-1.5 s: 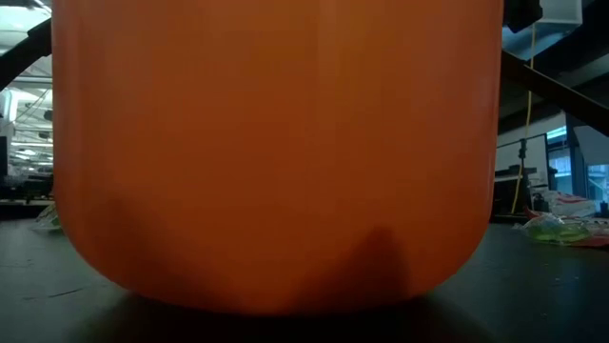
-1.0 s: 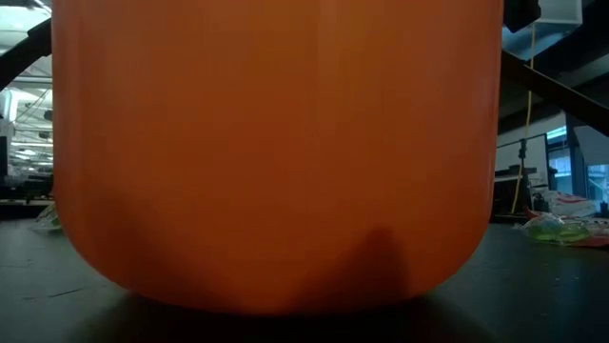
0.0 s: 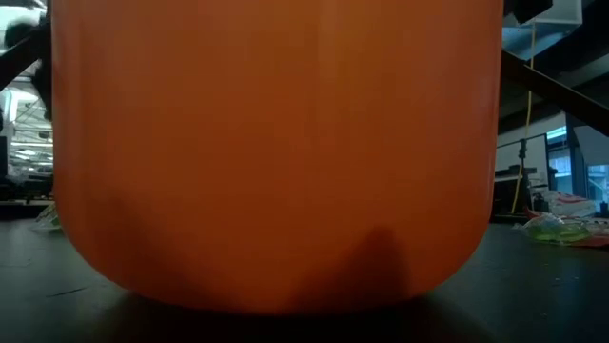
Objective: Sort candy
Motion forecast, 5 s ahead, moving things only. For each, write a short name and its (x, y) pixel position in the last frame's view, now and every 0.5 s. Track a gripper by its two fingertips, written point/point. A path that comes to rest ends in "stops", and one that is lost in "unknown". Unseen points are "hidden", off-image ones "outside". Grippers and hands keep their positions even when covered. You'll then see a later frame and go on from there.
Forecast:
left gripper: (69, 152)/(95, 151) (69, 199)/(94, 197) (72, 193)/(96, 191) (63, 191)/(88, 190) (45, 209)/(72, 207) (53, 189)/(76, 188) (81, 143)/(95, 143) outside outside outside outside

